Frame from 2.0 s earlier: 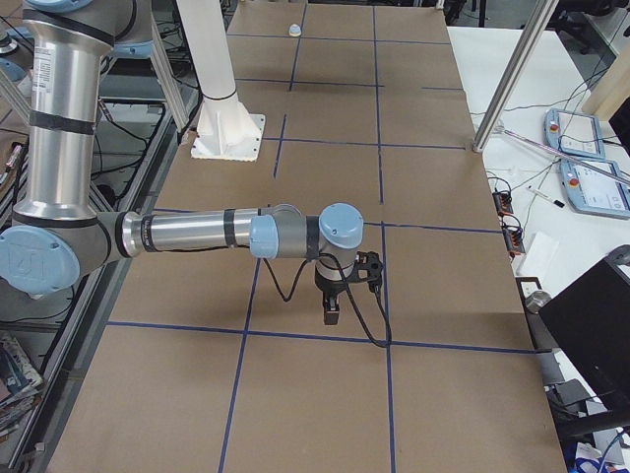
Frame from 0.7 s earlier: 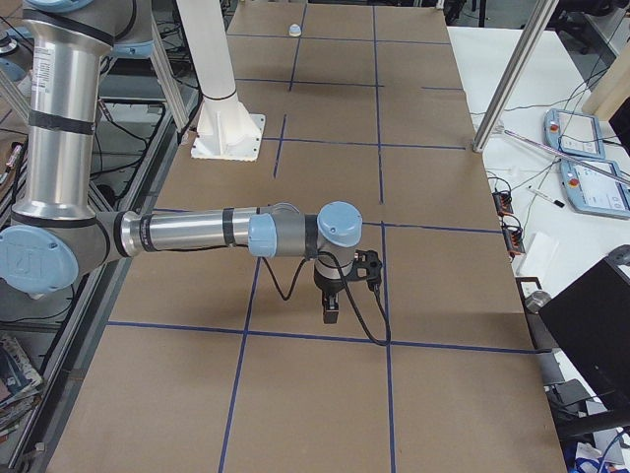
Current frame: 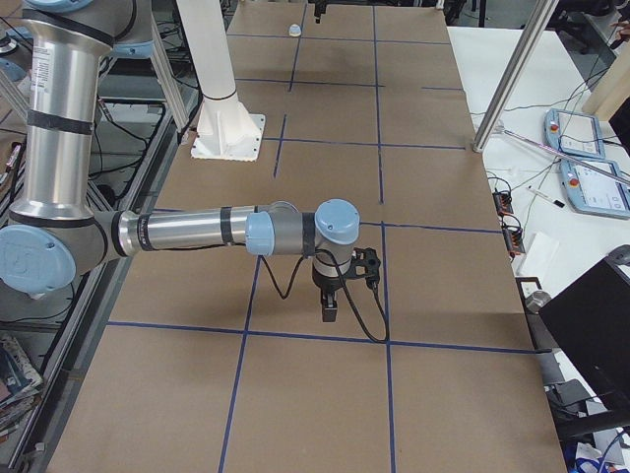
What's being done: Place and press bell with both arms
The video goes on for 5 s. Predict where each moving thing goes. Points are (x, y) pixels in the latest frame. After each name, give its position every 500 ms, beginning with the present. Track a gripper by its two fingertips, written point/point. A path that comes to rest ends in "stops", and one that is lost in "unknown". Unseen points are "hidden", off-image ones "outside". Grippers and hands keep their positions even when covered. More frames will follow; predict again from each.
small blue and white bell: (294, 31) (294, 31) (294, 31) (294, 31) (294, 31) (301, 28) (308, 26) (331, 30) (349, 44) (359, 74) (368, 112)
robot's left gripper: (323, 18)/(317, 26) (310, 25)/(303, 33) (303, 28)/(296, 36) (299, 29)/(292, 37) (298, 30)/(291, 38) (297, 33)/(292, 39) (310, 30)/(304, 35) (330, 31)/(325, 36) (352, 44)/(349, 50) (358, 77)/(358, 84) (365, 115)/(367, 124)

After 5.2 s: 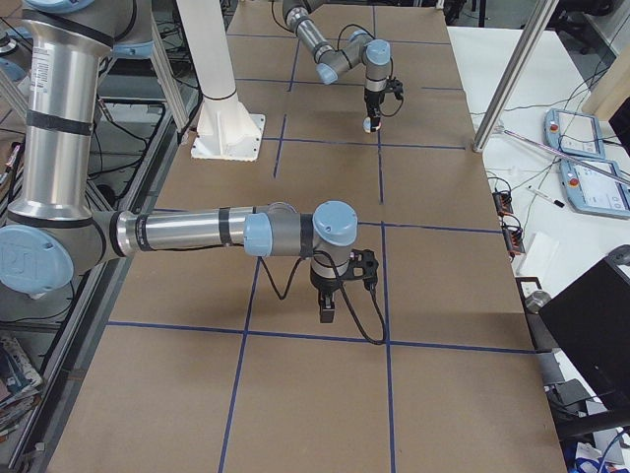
small blue and white bell: (371, 125) (372, 130) (372, 136) (373, 141) stops
robot's left gripper: (367, 124)/(370, 133) (367, 136)/(370, 146) (366, 133)/(370, 147) (369, 113)/(370, 127) (368, 76)/(367, 88) (365, 44)/(362, 55) (364, 37)/(361, 48) stops
robot's right gripper: (323, 285)/(325, 317) (323, 285)/(324, 318) (324, 284)/(326, 316) (333, 274)/(337, 305) (359, 225)/(363, 253) (363, 160)/(368, 182) (355, 130)/(358, 147) (364, 121)/(365, 130) (373, 130)/(373, 130) (375, 135)/(375, 135) (374, 137)/(374, 137)

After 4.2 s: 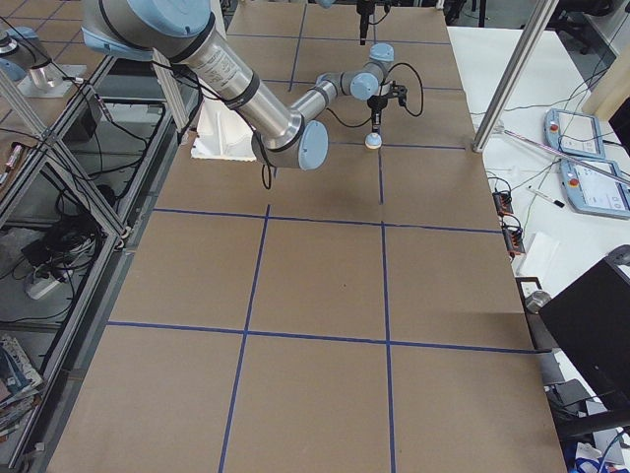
robot's left gripper: (363, 37)/(361, 48) (362, 37)/(361, 49) (362, 37)/(361, 49) (362, 38)/(361, 49) (361, 36)/(359, 47) (363, 19)/(359, 29) (363, 0)/(359, 9) outside outside stops
robot's right gripper: (374, 132)/(374, 132) (375, 136)/(375, 136) (375, 135)/(375, 135) (383, 122)/(384, 127) (396, 129)/(398, 146) (393, 160)/(399, 180) (382, 200)/(392, 224) (362, 259)/(370, 290) (336, 287)/(340, 320) (326, 288)/(329, 322) (325, 289)/(329, 322)

